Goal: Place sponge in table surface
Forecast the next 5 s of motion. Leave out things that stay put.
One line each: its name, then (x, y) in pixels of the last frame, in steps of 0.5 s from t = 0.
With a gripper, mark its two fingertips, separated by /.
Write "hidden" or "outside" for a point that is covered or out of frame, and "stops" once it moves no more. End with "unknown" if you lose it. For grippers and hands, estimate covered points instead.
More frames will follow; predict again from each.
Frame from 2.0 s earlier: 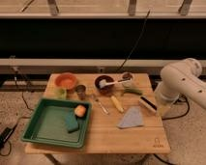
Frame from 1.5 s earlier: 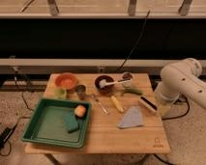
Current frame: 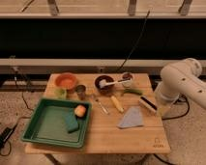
robot's right gripper: (158, 117)/(153, 98) (158, 117)/(153, 98) (148, 116)/(142, 97) (125, 117)/(117, 99) (105, 120)/(94, 104) (91, 123)/(77, 110) (86, 124)/(71, 112) (86, 123)/(70, 112) (76, 121)/(59, 114) (78, 122)/(61, 117) (79, 124)/(62, 119)

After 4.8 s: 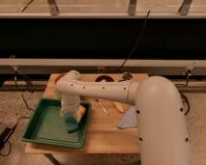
teal sponge: (72, 122) (72, 122) (71, 122) (70, 123) (70, 123) (70, 122) (67, 115) (73, 110) (88, 111) (97, 118) (99, 123)
robot's right gripper: (79, 123)/(62, 118) (79, 124)/(62, 120) (78, 124)/(60, 122) (76, 126)/(58, 126) (78, 128)/(61, 129) (72, 128)/(68, 128) (68, 121)/(67, 121) (71, 114)/(69, 114) (90, 115)/(88, 115) (98, 124)/(95, 122) (106, 132)/(92, 124)

